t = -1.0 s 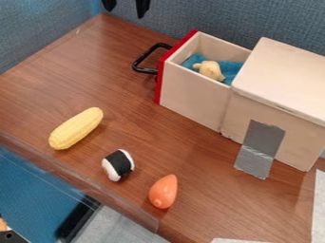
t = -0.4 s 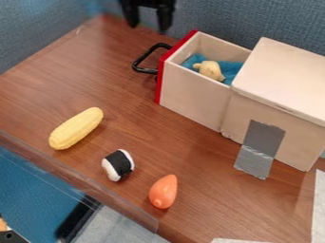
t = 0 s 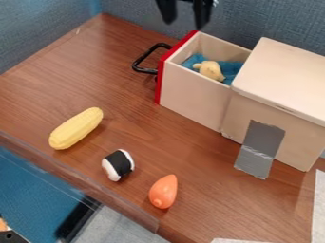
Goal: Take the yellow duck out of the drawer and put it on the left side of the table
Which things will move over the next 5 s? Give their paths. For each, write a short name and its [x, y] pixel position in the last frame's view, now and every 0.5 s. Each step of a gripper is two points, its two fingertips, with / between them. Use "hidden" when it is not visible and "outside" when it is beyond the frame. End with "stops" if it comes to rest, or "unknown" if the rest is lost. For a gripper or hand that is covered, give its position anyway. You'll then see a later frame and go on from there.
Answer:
yellow plush duck: [209, 72] [209, 72] [209, 73] [208, 64] [209, 49] [196, 36] [131, 33] [67, 31] [53, 57] [58, 86] [58, 86]
black robot gripper: [169, 23]/[200, 29] [192, 51]/[222, 60] [196, 70]/[225, 81] [194, 63]/[221, 73] [196, 48]/[216, 54] [185, 35]/[200, 39] [120, 32]/[136, 37] [56, 30]/[72, 36] [35, 43]/[57, 50] [29, 43]/[59, 53] [29, 43]/[59, 52]

